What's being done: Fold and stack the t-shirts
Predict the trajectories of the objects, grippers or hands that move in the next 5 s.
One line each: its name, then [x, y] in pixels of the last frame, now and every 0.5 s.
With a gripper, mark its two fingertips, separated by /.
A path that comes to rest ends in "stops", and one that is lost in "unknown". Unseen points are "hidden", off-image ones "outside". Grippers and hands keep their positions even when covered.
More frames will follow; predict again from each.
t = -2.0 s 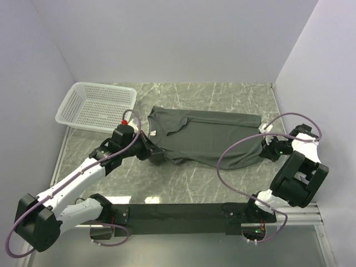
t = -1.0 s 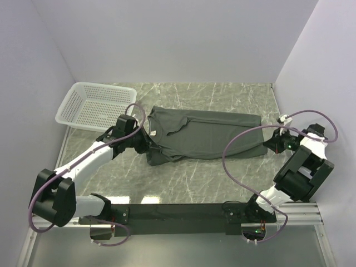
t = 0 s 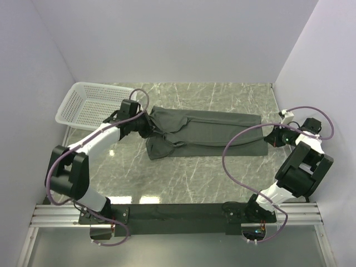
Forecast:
robot's left gripper: [163, 133]/[163, 133] [165, 126]/[165, 126] [165, 122]/[165, 122] [165, 122]/[165, 122] [165, 119]/[165, 119] [166, 115]/[166, 115] [167, 115]/[167, 115] [167, 114]/[167, 114] [164, 116]/[164, 116] stops

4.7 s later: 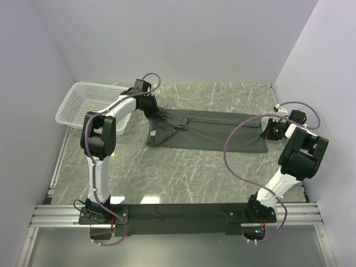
robot's left gripper: [163, 118]/[163, 118] [164, 114]/[164, 114] [162, 109]/[168, 105] [145, 118]/[154, 116] [142, 145]/[152, 143] [141, 146]/[151, 144] [141, 147]/[151, 145] [141, 147]/[151, 145] [142, 148]/[152, 146] [146, 141]/[156, 141] [150, 137]/[154, 138]
robot's right gripper: [261, 136]/[261, 136] [261, 136]/[261, 136] [261, 132]/[265, 133] [243, 134]/[246, 132] [186, 120]/[188, 114] [180, 123]/[183, 119] [178, 125]/[179, 122] [179, 122]/[179, 122] [188, 113]/[188, 113] [191, 115]/[195, 112] [207, 128]/[211, 124]

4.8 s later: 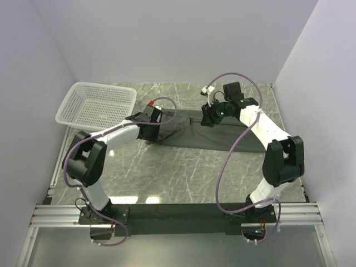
robot's left gripper: [148, 138]/[155, 139] [150, 139]/[155, 140] [153, 140]/[153, 140] [154, 133]/[154, 133] [149, 134]/[149, 134] [146, 132]/[150, 133] [143, 129]/[148, 129] [148, 125]/[152, 125] [157, 135]/[159, 134] [157, 132]/[161, 131] [164, 117]/[168, 116]
robot's right gripper: [201, 124]/[205, 120] [217, 129]/[221, 126] [221, 130]/[224, 127] [224, 140]/[228, 136] [228, 144]/[232, 141] [231, 144]/[234, 142] [233, 138]/[237, 136] [227, 131]/[230, 129] [227, 129]/[231, 127] [229, 129]/[232, 127] [232, 127]/[235, 126]

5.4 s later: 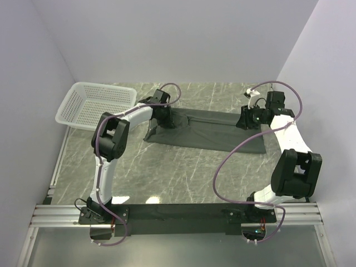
dark grey t-shirt: [205, 130] [208, 125] [209, 121] [207, 121] [206, 122] [203, 135] [202, 141] stops
robot's left gripper: [172, 127]/[174, 127] [176, 118]/[178, 118] [177, 110]/[181, 108] [166, 94]/[174, 92] [138, 103]/[148, 101] [132, 121]/[143, 119] [135, 127]/[145, 124] [137, 128]/[147, 125] [140, 132]/[148, 128] stops
robot's right gripper: [237, 125]/[239, 124] [237, 125]/[240, 124] [233, 133]/[236, 131] [230, 140]/[231, 138] [229, 144]/[229, 144] [218, 160]/[218, 160] [193, 166]/[193, 164] [196, 111]/[198, 109] [194, 105]/[202, 104] [191, 110]/[199, 110] [195, 109]/[201, 110]

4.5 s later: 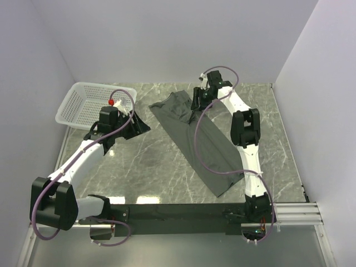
dark grey t-shirt: [201, 142] [201, 142] [201, 142] [201, 142] [204, 141] [210, 139] [215, 139] stops
robot's left gripper: [141, 132]/[150, 128] [142, 132]/[150, 128] [143, 132]/[151, 128] [143, 132]/[151, 129] [144, 133]/[152, 129] [149, 137]/[157, 133] [172, 143]/[180, 141] [183, 162]/[191, 168] [191, 172]/[193, 187] [200, 175]/[200, 189] [206, 179]/[206, 192]
robot's right gripper: [191, 110]/[199, 110] [195, 109]/[201, 110] [197, 111]/[197, 111] [198, 110]/[198, 110] [205, 108]/[205, 108] [215, 108]/[215, 108] [228, 106]/[233, 108] [235, 125]/[242, 119] [244, 146]/[246, 135] [244, 154]/[245, 143] [244, 155]/[245, 144]

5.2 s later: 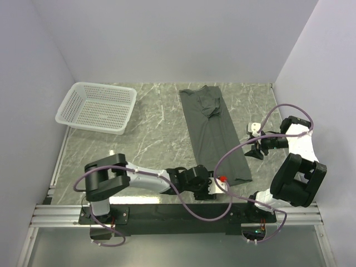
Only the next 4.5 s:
robot's left gripper: [210, 182]/[210, 195] [214, 181]/[215, 190] [212, 182]/[212, 182] [214, 185]/[214, 185] [214, 186]/[214, 186] [211, 187]/[211, 187] [211, 183]/[211, 183] [210, 181]/[210, 181] [210, 183]/[210, 183] [209, 184]/[209, 184]
robot's right gripper: [245, 154]/[245, 144] [245, 154]/[247, 144] [246, 160]/[246, 149] [242, 184]/[240, 173] [245, 185]/[243, 175] [240, 182]/[239, 173] [243, 181]/[241, 170] [244, 191]/[241, 179] [242, 189]/[239, 179] [239, 180]/[239, 180]

